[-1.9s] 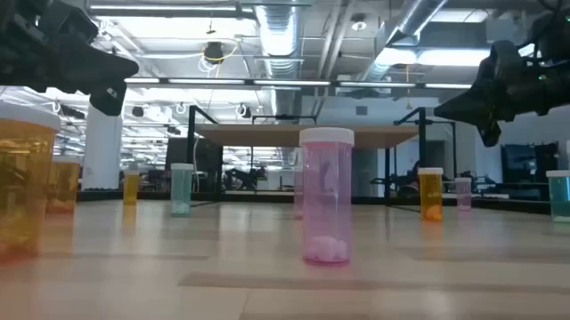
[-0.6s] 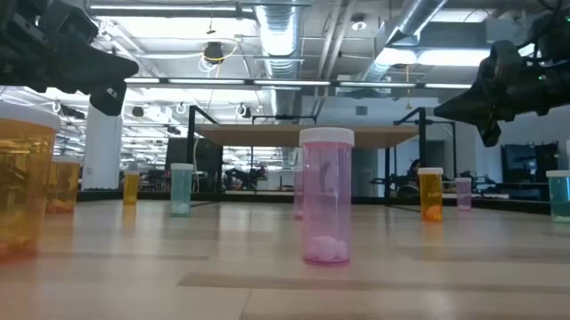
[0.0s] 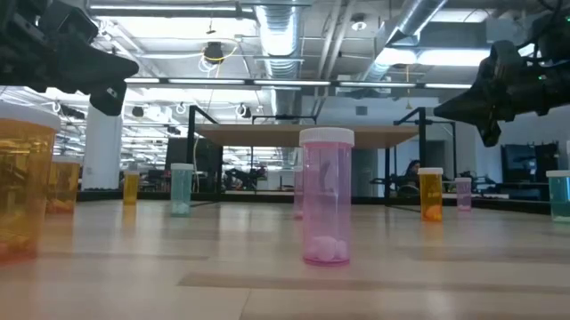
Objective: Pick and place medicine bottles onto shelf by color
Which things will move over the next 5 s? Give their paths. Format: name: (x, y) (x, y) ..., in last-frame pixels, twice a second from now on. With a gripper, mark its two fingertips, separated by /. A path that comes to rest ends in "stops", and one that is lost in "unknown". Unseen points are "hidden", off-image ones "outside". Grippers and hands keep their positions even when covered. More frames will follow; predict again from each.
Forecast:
robot's right gripper: (434, 112)/(434, 114) (434, 112)/(434, 114) (434, 112)/(434, 114) (434, 112)/(434, 114) (433, 109)/(433, 111) (430, 97)/(431, 99) (437, 43)/(437, 46) outside (460, 13)/(460, 15) (451, 69)/(452, 70) (450, 82)/(450, 82)

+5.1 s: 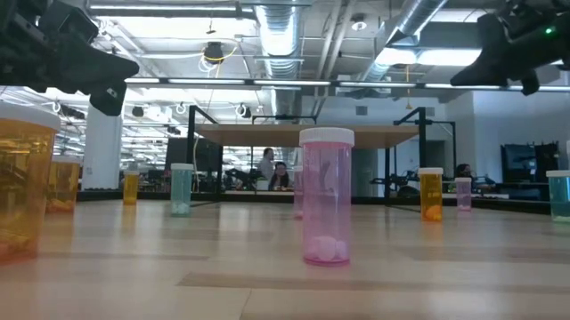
robot's right gripper: (451, 80)/(451, 80) (456, 93)/(457, 94) (461, 112)/(463, 113) (455, 132)/(471, 136) (462, 156)/(484, 158) (448, 159)/(469, 159) (447, 153)/(470, 154) (452, 171)/(475, 168) (453, 174)/(477, 171) (451, 175)/(475, 173) (451, 176)/(474, 175)

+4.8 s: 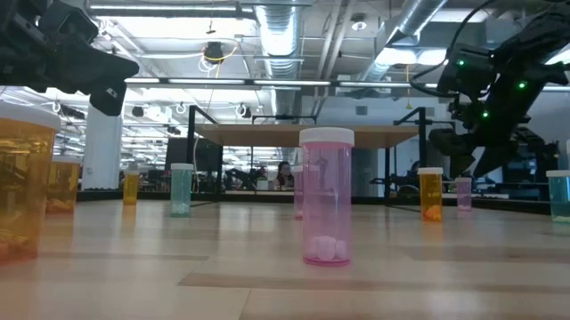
pink pill bottle: (463, 194) (463, 194) (464, 194) (461, 187) (455, 172) (438, 123) (403, 79) (376, 93) (370, 120) (367, 124) (367, 124)
robot's right gripper: (450, 176)/(474, 175) (452, 176)/(473, 175) (457, 184)/(472, 182) (454, 187)/(466, 186) (451, 168)/(461, 168) (431, 104)/(439, 106) (392, 67)/(400, 70) (368, 97)/(375, 99) (366, 121)/(374, 121) (361, 121)/(373, 123) (369, 92)/(384, 96)

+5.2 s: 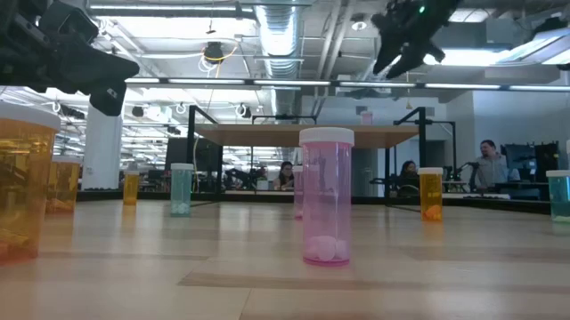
robot's left gripper: (136, 69)/(136, 69) (136, 69)/(136, 69) (138, 71)/(138, 71) (138, 71)/(138, 71) (142, 68)/(142, 68) (151, 73)/(151, 73) (141, 101)/(142, 100) (128, 140)/(139, 138) (112, 157)/(134, 159) (123, 170)/(144, 173) (126, 183)/(144, 187)
robot's right gripper: (373, 69)/(386, 75) (400, 48)/(407, 55) (428, 12)/(419, 35) outside/(406, 17) outside/(407, 14) outside/(405, 15) outside/(405, 15) outside/(396, 24) (401, 4)/(394, 27) stops

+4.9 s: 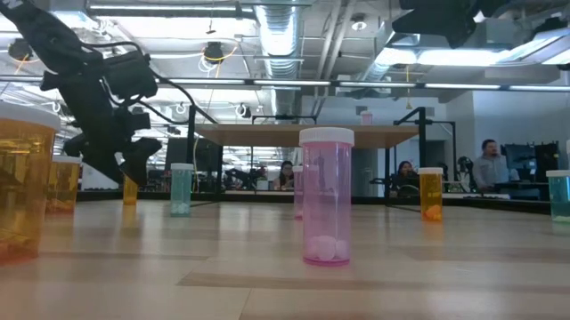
amber pill bottle: (131, 188) (131, 188) (131, 184) (134, 160) (155, 116) (180, 83) (208, 100) (237, 117) (241, 122) stops
robot's left gripper: (123, 182)/(144, 187) (129, 184)/(141, 186) (132, 182)/(139, 184) (136, 158)/(143, 157) (151, 98)/(157, 97) (189, 78)/(195, 77) (240, 91)/(245, 90) (244, 119)/(249, 119) (242, 123)/(247, 122) stops
robot's right gripper: (400, 6)/(394, 29) (400, 6)/(393, 29) (400, 7)/(394, 30) (399, 10)/(394, 32) (394, 20)/(390, 39) (394, 21)/(391, 40) (394, 20)/(391, 40) stops

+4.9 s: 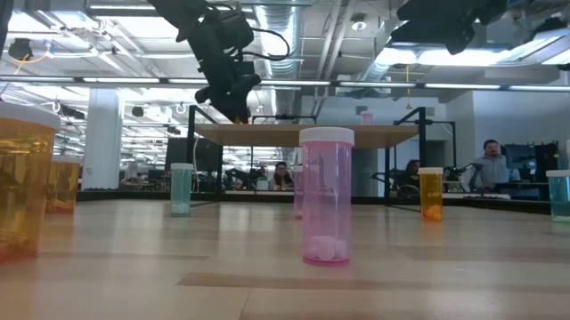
teal pill bottle: (562, 196) (562, 196) (562, 196) (562, 196) (562, 196) (562, 196) (562, 196) (562, 196) (562, 196) (561, 196) (551, 184)
robot's left gripper: (239, 125)/(245, 124) (237, 115)/(248, 114) (217, 64)/(228, 59) (180, 54)/(181, 39) (191, 28)/(183, 6) outside outside stops
robot's right gripper: (397, 17)/(392, 39) (398, 20)/(393, 40) (400, 29)/(396, 49) (402, 39)/(399, 59) (404, 68)/(401, 83) (473, 95)/(478, 103) (539, 142)/(552, 142) (540, 157)/(561, 163) (557, 171)/outside (560, 178)/outside (549, 161)/(560, 163)

